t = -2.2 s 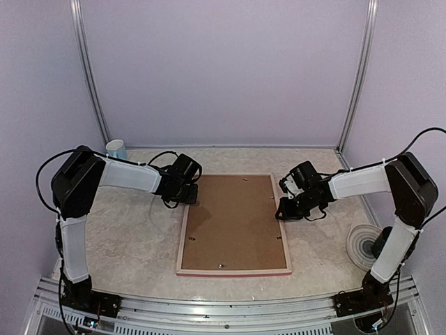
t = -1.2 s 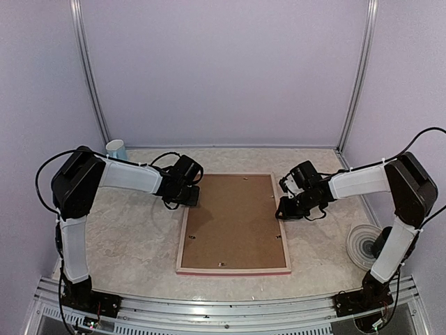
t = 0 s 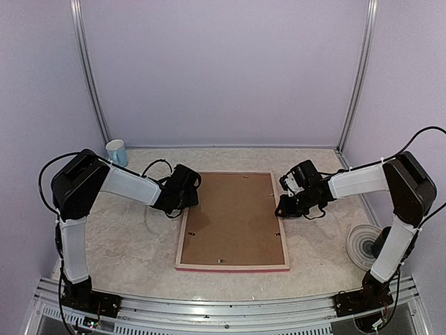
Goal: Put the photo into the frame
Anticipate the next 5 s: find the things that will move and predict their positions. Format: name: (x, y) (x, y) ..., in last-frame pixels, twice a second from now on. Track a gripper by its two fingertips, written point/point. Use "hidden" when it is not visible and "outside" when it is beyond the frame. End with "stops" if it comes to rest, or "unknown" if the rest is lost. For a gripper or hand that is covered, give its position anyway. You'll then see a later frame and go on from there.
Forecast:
wooden picture frame with brown backing: (233, 219) (231, 221) (231, 221) (231, 221) (232, 221) (232, 221) (231, 222) (230, 226) (234, 230) (239, 229) (239, 229)
robot's left gripper: (183, 197)/(191, 196) (170, 193)/(183, 190) (174, 197)/(188, 195) (179, 195)/(192, 194) (180, 194)/(189, 195) (183, 195)/(189, 195) (183, 196)/(188, 197) (184, 198)/(188, 198) (200, 191)/(205, 192) (201, 188)/(213, 189) (187, 199)/(200, 200)
robot's right gripper: (277, 214)/(281, 214) (276, 213)/(280, 213) (276, 213)/(280, 213) (276, 213)/(280, 213) (276, 213)/(280, 213) (276, 213)/(280, 213) (276, 213)/(279, 213) (274, 215)/(284, 214) (273, 201)/(287, 201) (268, 186)/(282, 185) (249, 186)/(260, 180)

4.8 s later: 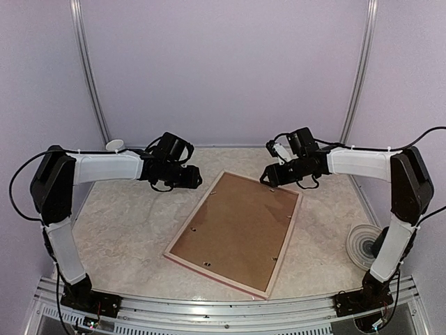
wooden picture frame with brown backing: (239, 229) (239, 229) (239, 229) (240, 228) (240, 228) (240, 226) (240, 224) (241, 225) (247, 231) stops
robot's left gripper: (189, 182)/(202, 182) (189, 208)/(201, 209) (190, 214)/(199, 216) (194, 212)/(198, 213) (195, 212)/(199, 213) (196, 212)/(199, 213) (195, 211)/(198, 212) (199, 213)/(203, 214) (203, 215)/(207, 216) (209, 189)/(217, 190) (207, 201)/(213, 201)
robot's right gripper: (261, 181)/(272, 178) (231, 191)/(241, 180) (225, 187)/(234, 173) (216, 192)/(224, 177) (215, 195)/(223, 180) (215, 192)/(223, 177) (212, 190)/(222, 176) (216, 188)/(228, 178) (223, 187)/(234, 180) (232, 191)/(236, 190) (225, 186)/(225, 186)

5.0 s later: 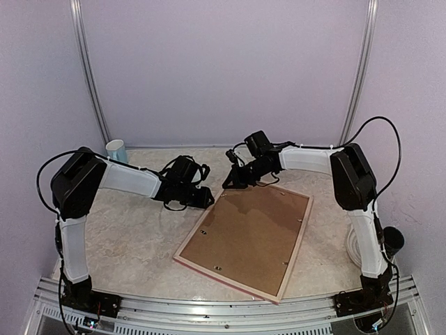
robot's right gripper: (224, 187)/(224, 187) (225, 194)/(225, 194) (226, 192)/(226, 192) (225, 194)/(225, 194) (223, 197)/(223, 197) (224, 199)/(224, 199) (231, 191)/(237, 187) (227, 196)/(237, 188) stops

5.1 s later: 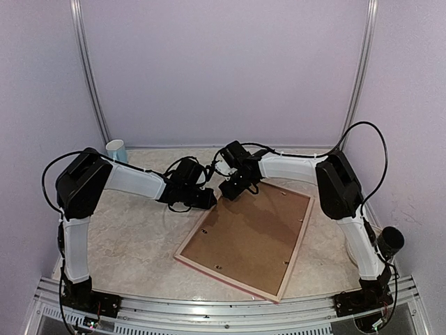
wooden picture frame with brown backing: (249, 232) (249, 231) (249, 229) (249, 229) (248, 232) (247, 233) (243, 234) (242, 235) stops
robot's right gripper: (226, 195)/(235, 187) (225, 195)/(235, 186) (225, 193)/(234, 185) (224, 192)/(240, 179) (230, 193)/(245, 178) (242, 192)/(256, 178) (250, 190)/(266, 181) (257, 191)/(269, 187) (261, 193)/(270, 191) stops

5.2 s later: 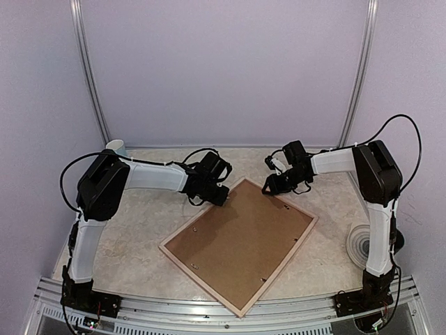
wooden picture frame with brown backing: (240, 237) (240, 235) (240, 234) (236, 235) (234, 235) (234, 234) (233, 235) (230, 238) (227, 241) stops
robot's left gripper: (219, 197)/(223, 199) (222, 196)/(225, 198) (223, 194)/(228, 198) (218, 193)/(224, 196) (220, 193)/(223, 195) (223, 193)/(226, 195) (224, 192)/(226, 193) (222, 194)/(227, 195) (199, 203)/(205, 205) (187, 208)/(196, 211) (199, 205)/(205, 208)
robot's right gripper: (263, 192)/(270, 191) (264, 192)/(271, 191) (265, 192)/(272, 190) (262, 193)/(269, 191) (263, 193)/(269, 192) (265, 194)/(271, 193) (265, 194)/(271, 193) (262, 197)/(268, 196) (264, 201)/(270, 201) (275, 207)/(283, 206) (237, 182)/(245, 177)

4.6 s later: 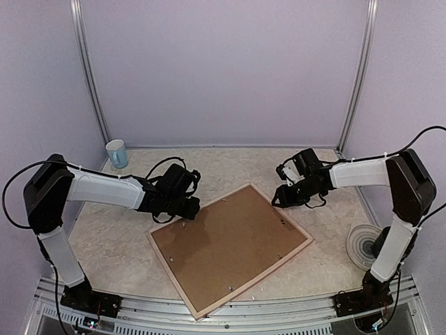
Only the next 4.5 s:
robot's left gripper: (189, 206)/(198, 209) (200, 204)/(206, 208) (199, 204)/(205, 207) (198, 203)/(205, 207) (197, 202)/(203, 206) (199, 204)/(203, 206) (201, 204)/(204, 206) stops
robot's right gripper: (272, 204)/(281, 203) (232, 182)/(240, 178) (222, 199)/(228, 194) (220, 202)/(226, 198) (220, 203)/(225, 199) (219, 205)/(224, 201) (224, 205)/(228, 199) (233, 205)/(236, 196) (225, 208)/(227, 197) (224, 210)/(225, 199)

